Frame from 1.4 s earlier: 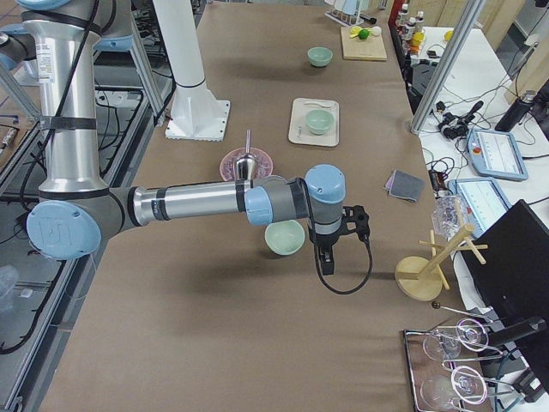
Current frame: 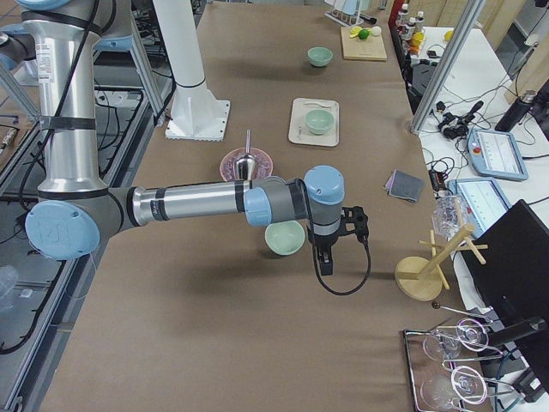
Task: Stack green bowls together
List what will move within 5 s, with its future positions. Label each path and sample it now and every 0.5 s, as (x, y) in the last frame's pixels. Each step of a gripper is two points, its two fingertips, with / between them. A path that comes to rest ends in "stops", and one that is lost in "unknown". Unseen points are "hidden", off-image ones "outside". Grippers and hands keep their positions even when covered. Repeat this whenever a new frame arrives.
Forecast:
robot's right gripper: (320, 243)/(325, 271) (320, 242)/(325, 271) (320, 242)/(325, 271) (320, 242)/(325, 271) (320, 242)/(324, 270) (320, 241)/(324, 269) (315, 241)/(320, 269) (301, 237)/(304, 261) (293, 246)/(296, 269) (291, 247)/(293, 269) (291, 257)/(292, 261)

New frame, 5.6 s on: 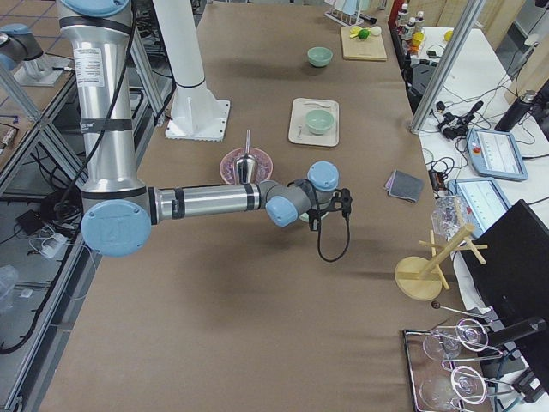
green bowl: (311, 206) (322, 148) (325, 120) (321, 117) stops
green bowl: (320, 57) (320, 57) (320, 57) (320, 57) (320, 57) (320, 57) (320, 57) (320, 57) (318, 67) (315, 80) (314, 91)
robot's left gripper: (291, 0)/(289, 4) (291, 1)/(289, 4) (292, 1)/(290, 5) (292, 1)/(290, 5) (295, 3)/(294, 6) (305, 17)/(305, 24) (310, 44)/(310, 52) (311, 52)/(312, 58) (312, 55)/(312, 56) (313, 73)/(313, 74) (301, 95)/(301, 95)
robot's right gripper: (311, 222)/(311, 224) (328, 151)/(328, 152) (320, 122)/(320, 123) (318, 120)/(318, 121) (322, 116)/(319, 125) (334, 114)/(327, 133) (339, 139)/(334, 161) (339, 143)/(334, 166) (339, 144)/(334, 166) (338, 155)/(334, 178) (329, 198)/(327, 223)

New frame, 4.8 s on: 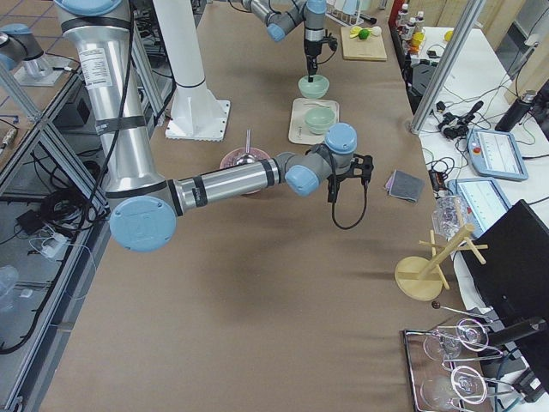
green bowl: (314, 87) (314, 96) (314, 105) (316, 111) (320, 114) stops
robot's left gripper: (307, 84)/(307, 84) (300, 99)/(300, 100) (306, 106)/(307, 106) (314, 102)/(314, 103) (317, 104)/(317, 105) (323, 94)/(325, 101) (318, 57)/(319, 63) (312, 17)/(307, 24) (305, 3)/(300, 9) (299, 3)/(293, 9) (294, 2)/(288, 8)
robot's right gripper: (335, 176)/(332, 200) (324, 208)/(323, 234) (322, 211)/(321, 237) (322, 211)/(321, 237) (322, 212)/(321, 238) (323, 211)/(322, 238) (325, 214)/(324, 240) (326, 224)/(327, 251) (324, 233)/(327, 260) (322, 235)/(327, 262) (318, 246)/(324, 274)

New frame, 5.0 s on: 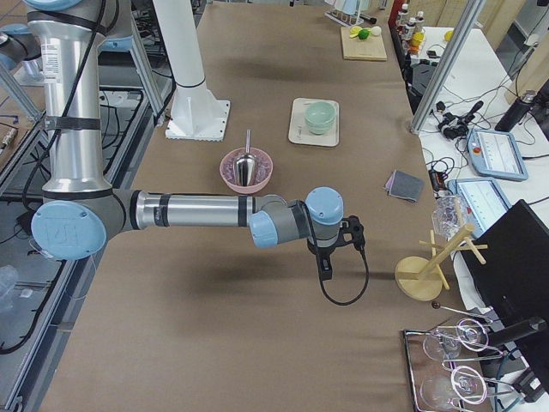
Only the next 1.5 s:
robot's left gripper: (294, 1)/(288, 7) outside outside outside

